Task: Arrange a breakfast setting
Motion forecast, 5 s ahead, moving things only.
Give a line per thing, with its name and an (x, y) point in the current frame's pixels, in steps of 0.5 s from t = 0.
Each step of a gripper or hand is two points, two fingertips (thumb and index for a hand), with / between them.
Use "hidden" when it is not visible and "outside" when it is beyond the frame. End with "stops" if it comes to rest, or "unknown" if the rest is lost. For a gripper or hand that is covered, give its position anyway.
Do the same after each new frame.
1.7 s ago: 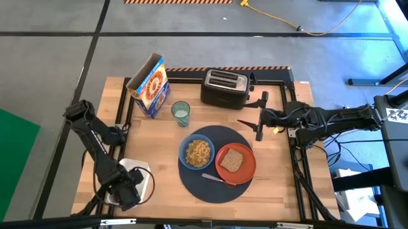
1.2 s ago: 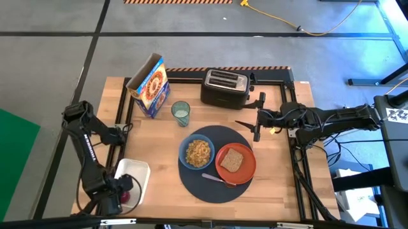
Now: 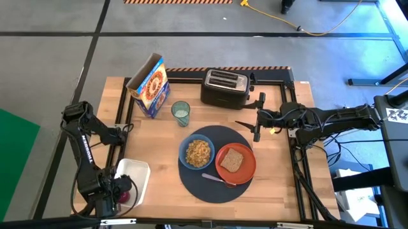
red apple: (123, 197) (124, 197) (125, 196) (131, 190) (148, 175) (181, 158) (202, 147) (214, 141) (226, 135) (229, 134) (230, 134)
robot's left gripper: (117, 191)/(117, 194) (117, 192)/(117, 194) (121, 192)/(121, 192) (123, 189)/(123, 190) (137, 174)/(137, 174) (173, 152)/(173, 152) (202, 147)/(202, 148) (216, 136)/(216, 137) (220, 133)/(220, 133) (223, 132)/(224, 132) (223, 133)/(223, 133)
robot's right gripper: (235, 121)/(237, 107) (235, 121)/(237, 108) (235, 121)/(237, 107) (236, 118)/(239, 105) (248, 111)/(253, 99) (244, 132)/(244, 121) (239, 150)/(235, 137) (232, 147)/(230, 130) (229, 141)/(228, 123) (228, 141)/(227, 124) (227, 139)/(226, 127)

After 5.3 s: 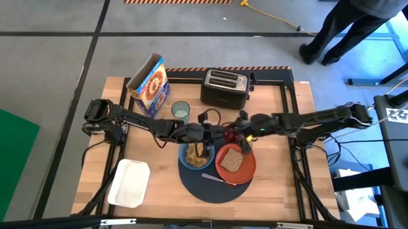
red apple: (231, 135) (244, 148) (245, 158) (246, 165) (245, 168) (245, 170) (244, 172) (244, 171) (244, 171) (244, 170) (247, 167)
robot's left gripper: (222, 134)/(222, 138) (220, 127)/(222, 134) (220, 124)/(222, 131) (220, 124)/(221, 131) (219, 125)/(221, 131) (219, 125)/(221, 132) (219, 125)/(220, 132) (218, 126)/(219, 133) (216, 125)/(217, 131) (215, 125)/(216, 132) (210, 134)/(211, 140)
robot's right gripper: (226, 141)/(226, 128) (241, 156)/(237, 144) (248, 173)/(241, 161) (244, 174)/(238, 162) (242, 176)/(236, 165) (243, 177)/(235, 162) (246, 175)/(238, 160) (237, 172)/(231, 158) (231, 166)/(227, 149) (238, 177)/(235, 165) (241, 185)/(237, 177)

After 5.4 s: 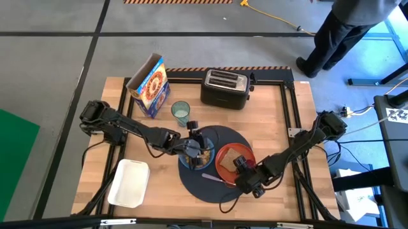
red apple: (249, 165) (249, 163) (249, 162) (249, 160) (249, 158) (249, 158) (249, 158) (249, 158) (248, 160) (241, 170) (243, 169)
human hand: outside outside outside outside outside (287, 10)/(290, 14) (249, 23)/(253, 26) (192, 12)/(197, 16) (137, 23)/(142, 28) (73, 11)/(80, 16) outside
robot's right gripper: (241, 182)/(237, 174) (243, 178)/(238, 171) (244, 179)/(240, 174) (245, 173)/(241, 169) (251, 174)/(246, 171) (251, 172)/(247, 171) (250, 172)/(248, 172) (249, 170)/(248, 170) (246, 170)/(246, 170) (238, 175)/(238, 175) (241, 170)/(241, 170)

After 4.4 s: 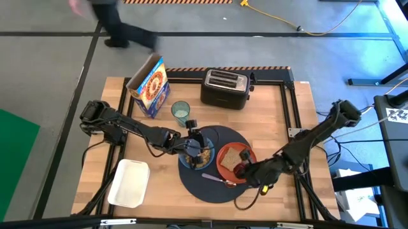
human hand: (73, 11)/(80, 16) outside outside outside (28, 6)/(24, 10) outside outside (226, 16)/(220, 23) (307, 22)/(298, 32) (370, 34)/(365, 42) (359, 52)/(361, 56)
robot's left gripper: (207, 135)/(209, 142) (207, 135)/(208, 142) (207, 135)/(208, 142) (207, 135)/(208, 142) (200, 125)/(203, 131) (195, 111)/(198, 117) (191, 112)/(193, 117) (191, 109)/(193, 113) (184, 110)/(187, 115) (182, 111)/(184, 114) (186, 121)/(186, 121)
robot's right gripper: (237, 175)/(237, 175) (241, 171)/(241, 171) (242, 169)/(242, 169) (242, 168)/(241, 164) (238, 163)/(238, 151) (231, 133)/(235, 124) (232, 127)/(236, 117) (231, 130)/(235, 121) stops

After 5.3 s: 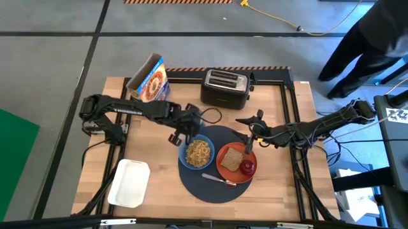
robot's left gripper: (192, 127)/(192, 128) (207, 123)/(206, 124) (212, 131)/(212, 132) (213, 136)/(213, 137) (213, 128)/(211, 134) (211, 145)/(209, 154) (222, 173)/(221, 181) (218, 178)/(217, 185) (217, 176)/(216, 183) (218, 173)/(216, 180) (212, 182)/(211, 189)
robot's right gripper: (232, 130)/(235, 120) (234, 129)/(238, 119) (238, 130)/(242, 120) (239, 130)/(242, 121) (239, 128)/(243, 119) (241, 127)/(245, 118) stops

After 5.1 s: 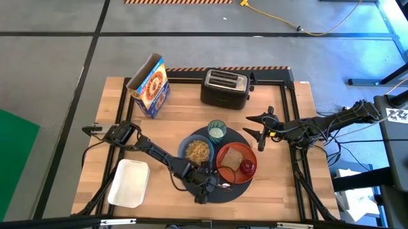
metal spoon: (215, 182) (207, 182) stops
robot's left gripper: (211, 183)/(210, 190) (207, 181)/(206, 188) (210, 175)/(210, 183) (210, 148)/(210, 156) (192, 134)/(194, 142) (191, 135)/(192, 142) (193, 137)/(193, 144) (185, 127)/(185, 130) (174, 123)/(174, 124) (167, 122)/(167, 122) (163, 120)/(163, 120)
robot's right gripper: (243, 128)/(246, 118) (243, 128)/(246, 118) (243, 128)/(246, 119) (242, 129)/(245, 120) (236, 143)/(235, 132) (226, 145)/(227, 133) (230, 140)/(231, 129) (250, 141)/(249, 137) (263, 128)/(263, 127) (260, 127)/(260, 127) (254, 126)/(254, 126)

